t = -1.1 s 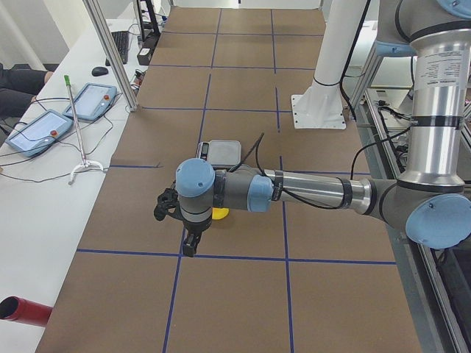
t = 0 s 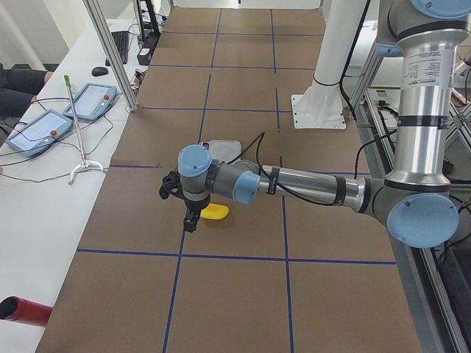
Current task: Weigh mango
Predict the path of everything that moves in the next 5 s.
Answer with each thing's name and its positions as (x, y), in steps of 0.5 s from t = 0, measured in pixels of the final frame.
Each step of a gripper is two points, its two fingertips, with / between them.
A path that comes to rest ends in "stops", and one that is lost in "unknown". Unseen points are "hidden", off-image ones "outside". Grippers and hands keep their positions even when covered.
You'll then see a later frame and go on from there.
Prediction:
yellow mango: (215, 212) (215, 211) (214, 209) (213, 205) (209, 182) (209, 164) (216, 151) (217, 149) (217, 149) hidden hidden
black robot gripper: (189, 232)/(193, 222) (196, 226)/(198, 217) (202, 221)/(204, 211) (207, 213)/(208, 203) (203, 189)/(205, 180) (204, 170)/(206, 162) (212, 157)/(213, 149) (211, 153)/(212, 145) (203, 164)/(205, 155) (183, 206)/(187, 197) (177, 238)/(181, 228)

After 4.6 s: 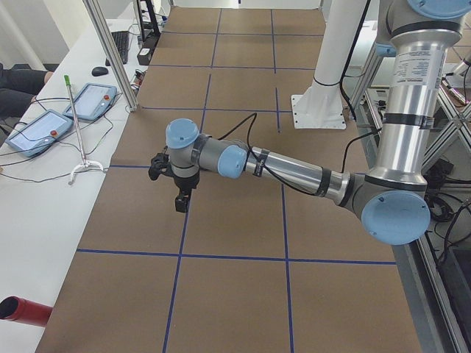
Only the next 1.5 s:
black robot gripper: (180, 212)/(184, 203) (177, 242)/(181, 232) (174, 264)/(178, 253) (174, 263)/(178, 252)

